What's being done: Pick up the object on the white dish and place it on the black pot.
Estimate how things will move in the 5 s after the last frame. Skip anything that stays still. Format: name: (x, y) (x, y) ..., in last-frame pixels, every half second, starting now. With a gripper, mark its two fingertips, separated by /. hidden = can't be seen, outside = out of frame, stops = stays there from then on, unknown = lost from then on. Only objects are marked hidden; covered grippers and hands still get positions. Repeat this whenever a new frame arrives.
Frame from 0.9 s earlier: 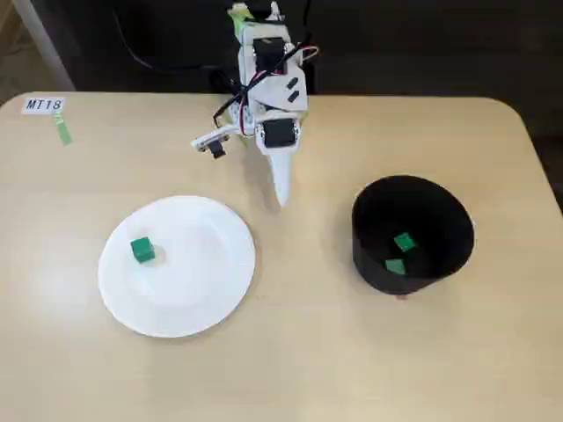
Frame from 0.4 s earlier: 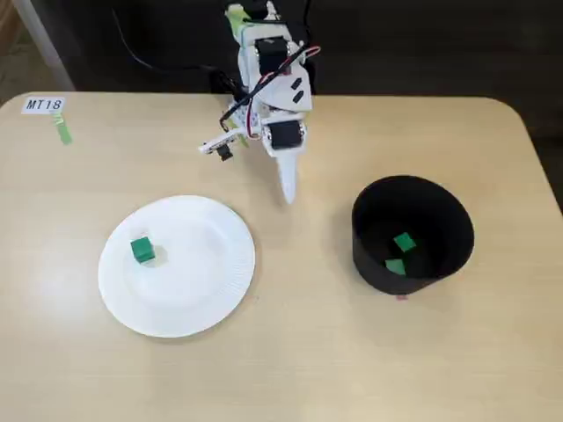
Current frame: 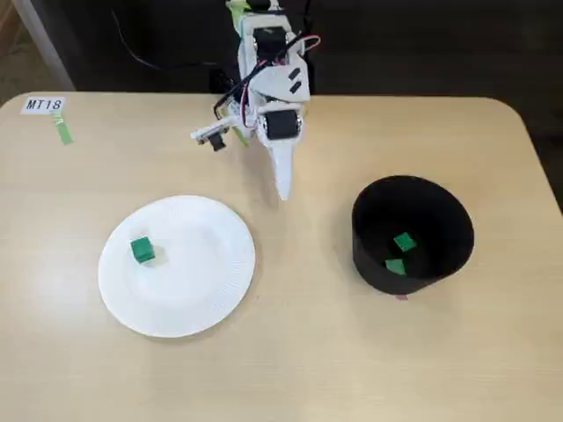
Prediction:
small green cube: (142, 250) (142, 250) (142, 250) (142, 250) (143, 250) (144, 250) (148, 250) (173, 253) (362, 195) (421, 186) (416, 202)
gripper: (285, 198)/(285, 198) (244, 213)/(244, 213) (182, 189)/(182, 189) (158, 205)/(147, 209) (157, 219)/(122, 236) (157, 231)/(128, 246) (156, 243)/(144, 249) (146, 257)/(135, 264) (348, 199)/(357, 203) (413, 190)/(425, 194) (408, 225)/(419, 231)

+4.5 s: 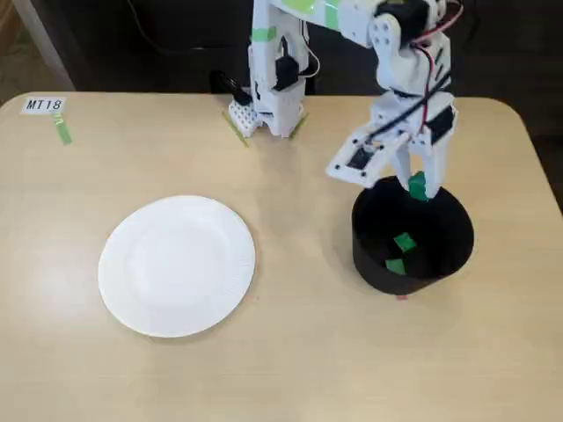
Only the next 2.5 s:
small green cube: (421, 186) (416, 202) (412, 217) (408, 229) stops
gripper: (413, 190)/(425, 194) (408, 225)/(419, 231) (411, 220)/(460, 240) (385, 164)/(385, 164) (280, 145)/(280, 145) (272, 187)/(272, 187)

